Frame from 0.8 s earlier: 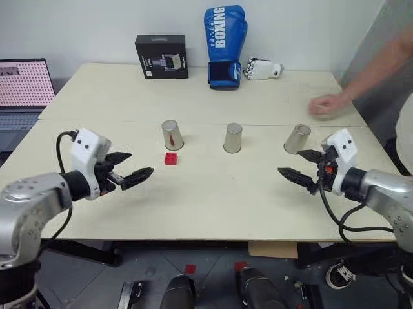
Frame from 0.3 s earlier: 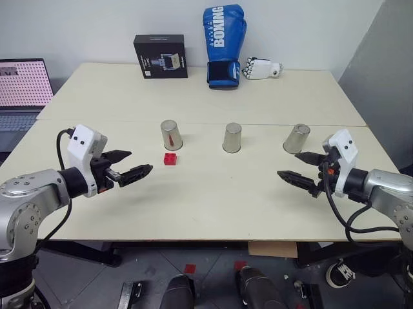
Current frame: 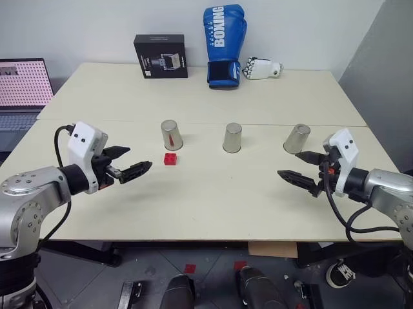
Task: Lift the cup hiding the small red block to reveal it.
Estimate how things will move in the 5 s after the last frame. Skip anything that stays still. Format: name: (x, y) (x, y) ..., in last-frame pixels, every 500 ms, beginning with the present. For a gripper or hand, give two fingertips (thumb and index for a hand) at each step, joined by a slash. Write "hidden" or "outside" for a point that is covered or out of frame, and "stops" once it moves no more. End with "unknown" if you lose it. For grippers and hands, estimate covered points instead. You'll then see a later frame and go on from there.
small red block: (170, 159) (170, 159) (170, 159) hidden hidden hidden hidden hidden hidden hidden (248, 151)
steel cup: (172, 135) (172, 135) (172, 135) (168, 150) (209, 146) (240, 143) (242, 145) (245, 145) (248, 145) (249, 141) (236, 138)
steel cup: (232, 138) (232, 138) (232, 138) (232, 138) (201, 138) (175, 138) (172, 136) (176, 136) (178, 136) stops
left gripper: (130, 149)/(152, 163) (132, 150)/(153, 165) (131, 149)/(153, 164) (130, 150)/(152, 165) (130, 149)/(151, 164) (132, 150)/(153, 165) (158, 155)/(176, 173) (210, 153)/(226, 169) (242, 144)/(257, 154) (244, 137)/(258, 144) (230, 134)/(244, 139)
right gripper: (295, 154)/(277, 171) (295, 154)/(277, 171) (296, 154)/(278, 171) (296, 153)/(278, 170) (296, 153)/(278, 170) (295, 152)/(277, 169) (293, 152)/(275, 169) (292, 155)/(273, 172) (298, 158)/(276, 174) (305, 156)/(280, 170) (300, 155)/(275, 169)
human hand on the left: outside outside (210, 111)/(197, 106) (182, 154)/(161, 147) outside outside (274, 134)/(255, 132) (307, 111)/(292, 109) outside outside outside
human hand on the right: outside outside outside (298, 126)/(283, 131) (232, 131)/(217, 138) (179, 133)/(163, 144) (173, 131)/(156, 146) outside outside outside outside

